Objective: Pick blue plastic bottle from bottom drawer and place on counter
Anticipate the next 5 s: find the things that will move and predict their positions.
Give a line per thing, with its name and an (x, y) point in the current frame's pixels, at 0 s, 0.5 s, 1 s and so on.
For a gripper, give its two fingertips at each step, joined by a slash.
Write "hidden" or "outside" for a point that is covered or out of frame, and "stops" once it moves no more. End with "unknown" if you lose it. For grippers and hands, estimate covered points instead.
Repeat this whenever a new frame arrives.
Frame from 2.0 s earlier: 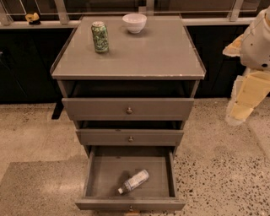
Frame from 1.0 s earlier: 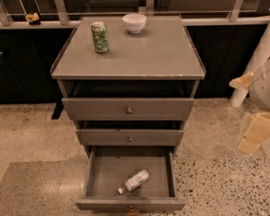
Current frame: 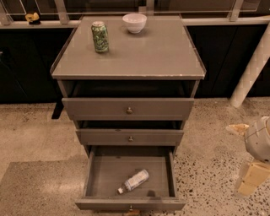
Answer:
robot gripper: (227, 128)/(240, 195) (225, 134)/(240, 200) (219, 151)/(237, 214) (204, 157)/(224, 214) (199, 157)/(221, 214) (197, 167)/(218, 214) (192, 190)/(209, 214) (187, 196)/(203, 214) (176, 192)/(194, 214) (166, 186)/(186, 214) (163, 177)/(181, 209)

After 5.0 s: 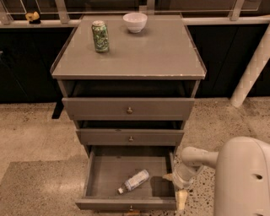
robot gripper: (163, 177)/(181, 209) (163, 173)/(180, 205) (163, 170)/(179, 202) (162, 167)/(177, 198) (160, 164)/(175, 194) (158, 163)/(172, 193) (159, 164)/(173, 193) (155, 165)/(170, 194) (153, 166)/(168, 194) (145, 169)/(163, 196) (140, 172)/(159, 199)

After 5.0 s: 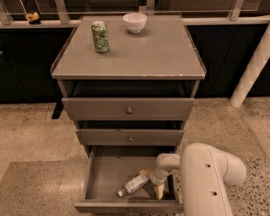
clear plastic bottle with blue label: (135, 184) (135, 184) (135, 184) (134, 184) (134, 186) (135, 188) (135, 188) (135, 188) (135, 188) (137, 182) (142, 167)
robot gripper: (140, 172)/(159, 199) (135, 172)/(155, 197) (133, 172)/(154, 196) (131, 173)/(152, 197) (132, 176)/(151, 197) (134, 179)/(150, 196) (135, 180)/(149, 195) (135, 180)/(149, 195) (135, 180)/(148, 194) (138, 173)/(148, 187) (143, 157)/(154, 170)

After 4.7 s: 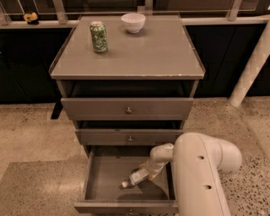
clear plastic bottle with blue label: (138, 176) (144, 163) (149, 157) (158, 152) (176, 143) (177, 141) (178, 139) (186, 140) (184, 140) (183, 137) (182, 129)
robot gripper: (140, 166)/(150, 180) (145, 152)/(155, 165) (149, 146)/(160, 158) (158, 141)/(169, 152) (177, 132)/(187, 143) (178, 130)/(188, 141) (179, 128)/(188, 139) (186, 130)/(194, 140) (185, 128)/(192, 139) (184, 125)/(191, 136) (181, 116)/(189, 128)

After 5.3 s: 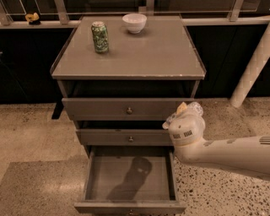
clear plastic bottle with blue label: (184, 115) (184, 115) (181, 109) (176, 113) (175, 114) (170, 122) (168, 138) (168, 134) (166, 122) (165, 107) (161, 103)
robot gripper: (183, 103)/(191, 116) (183, 103)/(191, 115) (181, 97)/(188, 109) (177, 101)/(185, 113) (175, 102)/(184, 114) (172, 109)/(180, 121) (170, 124)/(178, 135) (169, 120)/(178, 131) (167, 108)/(176, 119) (165, 94)/(175, 104) (161, 89)/(171, 99)

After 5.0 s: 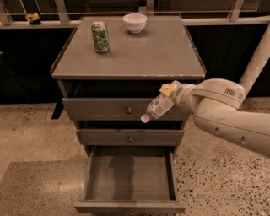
clear plastic bottle with blue label: (161, 103) (153, 86) (149, 74) (145, 69) (142, 56) (146, 35) (146, 29) (148, 36) (150, 43) (151, 44) (152, 45)
robot gripper: (161, 89)/(171, 99) (151, 72)/(162, 81) (146, 59)/(158, 68) (142, 54)/(153, 62) (138, 38)/(151, 45) (143, 15)/(155, 23) (142, 8)/(155, 16) (147, 17)/(158, 25) (149, 25)/(161, 33) (150, 26)/(162, 35) (151, 27)/(162, 36)

